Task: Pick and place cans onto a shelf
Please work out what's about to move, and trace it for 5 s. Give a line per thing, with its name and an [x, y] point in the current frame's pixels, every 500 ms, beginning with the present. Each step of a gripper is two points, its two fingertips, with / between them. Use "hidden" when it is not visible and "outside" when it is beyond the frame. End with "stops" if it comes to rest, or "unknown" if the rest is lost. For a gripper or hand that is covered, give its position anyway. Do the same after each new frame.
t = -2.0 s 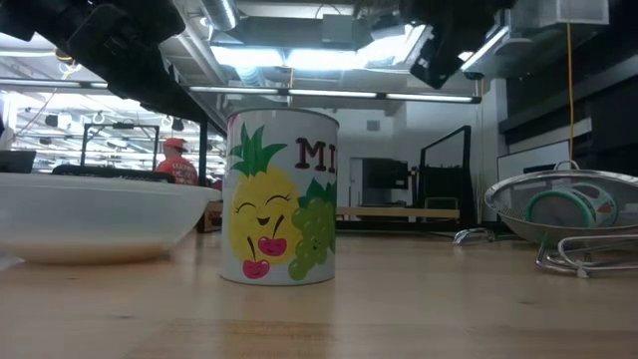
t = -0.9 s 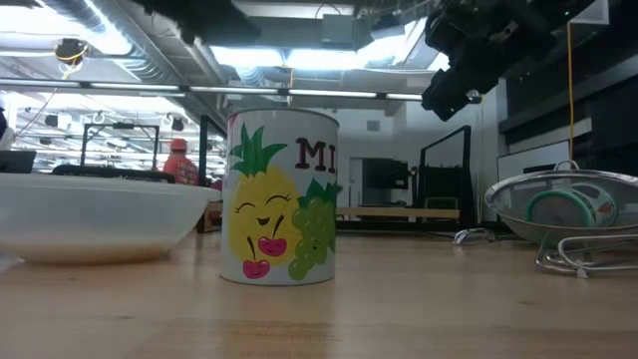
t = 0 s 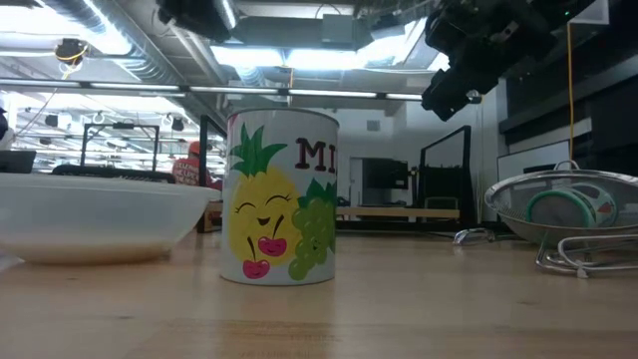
short teal can: hidden hidden hidden hidden hidden hidden hidden hidden hidden [127, 168] [185, 147]
robot's left gripper: [225, 41]/[230, 38] [169, 59]/[171, 42] [88, 94]/[74, 80] [91, 149]/[61, 148] [93, 179]/[64, 182] [98, 204]/[68, 208] [93, 216]/[68, 220] [84, 218]/[83, 218] [83, 210]/[82, 210] [107, 159]/[106, 158] [181, 128]/[180, 128]

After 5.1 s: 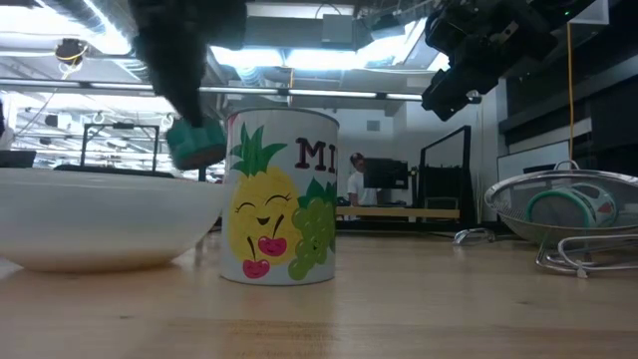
short teal can: [196, 143] [235, 154] hidden [228, 220] stops
robot's left gripper: [197, 127]/[197, 127] [245, 135]/[246, 134] [242, 187]/[243, 187] [241, 215]/[243, 215] [244, 217]/[250, 217] [256, 204]/[263, 204] [219, 190]/[213, 190] [214, 197]/[203, 197] [221, 197]/[210, 198] [214, 208]/[204, 209] [226, 212]/[216, 214]

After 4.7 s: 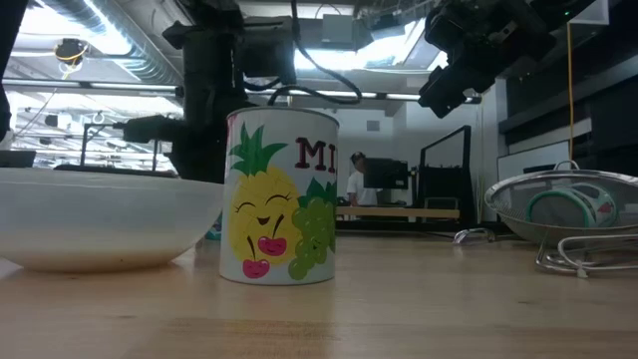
robot's left gripper: [216, 213]/[205, 214] [222, 217]/[211, 218] [220, 224]/[219, 225] [241, 213]/[242, 213] [247, 210]/[248, 210] [249, 209]/[254, 209] [251, 195]/[257, 194] [222, 102]/[224, 100] [189, 107]/[187, 104] [185, 135]/[183, 133] [186, 135]/[184, 132]
robot's right gripper: [429, 94]/[419, 104] [429, 94]/[420, 104] [429, 93]/[419, 103] [428, 92]/[418, 102] [428, 92]/[418, 102] [428, 92]/[418, 102] [427, 92]/[418, 102] [410, 74]/[402, 84] [366, 34]/[361, 46] [276, 78]/[275, 88] [231, 147]/[232, 154]

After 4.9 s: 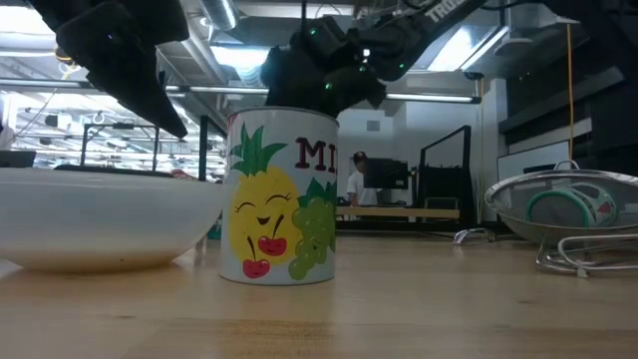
short teal can: [229, 221] [229, 221] [230, 221] [233, 221] [238, 221] hidden hidden hidden hidden [333, 82] [323, 122]
robot's right gripper: [234, 137]/[235, 145] [227, 189]/[228, 192] [243, 211]/[245, 213] [245, 212]/[246, 214] [246, 214]/[247, 214] [247, 214]/[247, 214] [244, 212]/[244, 212] [255, 161]/[255, 162] [305, 88]/[304, 90] [344, 63]/[342, 64] [321, 124]/[320, 124]

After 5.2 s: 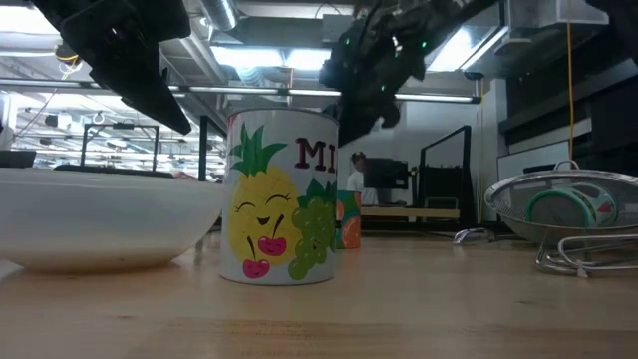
robot's left gripper: [189, 131]/[188, 129] [190, 131]/[188, 128] [191, 130]/[190, 127] [191, 130]/[189, 127] [191, 130]/[190, 126] [249, 43]/[248, 36] [256, 18]/[257, 12] [227, 47]/[231, 43] [198, 97]/[204, 95] [190, 159]/[197, 157] [182, 204]/[189, 202]
robot's right gripper: [321, 153]/[319, 153] [322, 179]/[321, 179] [319, 182]/[318, 182] [319, 182]/[318, 182] [320, 182]/[317, 182] [337, 152]/[333, 152] [385, 85]/[380, 88] [413, 62]/[405, 66] [418, 71]/[410, 76] stops

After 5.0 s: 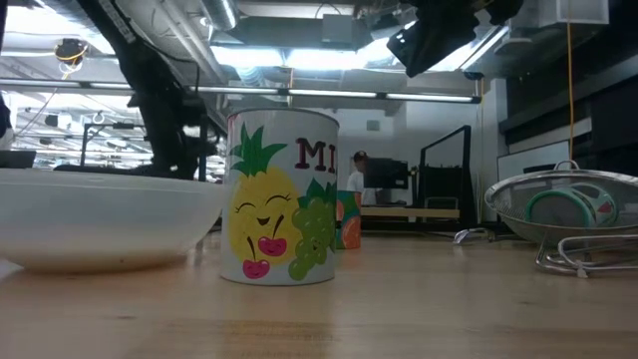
orange and pink can: hidden hidden hidden hidden hidden [193, 97] [206, 41] [221, 53] [244, 112] [237, 202] [222, 216]
robot's left gripper: [182, 204]/[189, 202] [178, 217]/[185, 215] [179, 216]/[182, 216] [180, 215]/[181, 215] [186, 172]/[187, 172] [189, 97]/[189, 97] [203, 40]/[203, 40] [225, 44]/[225, 44] [248, 111]/[248, 111] [241, 198]/[241, 198] [236, 221]/[235, 221]

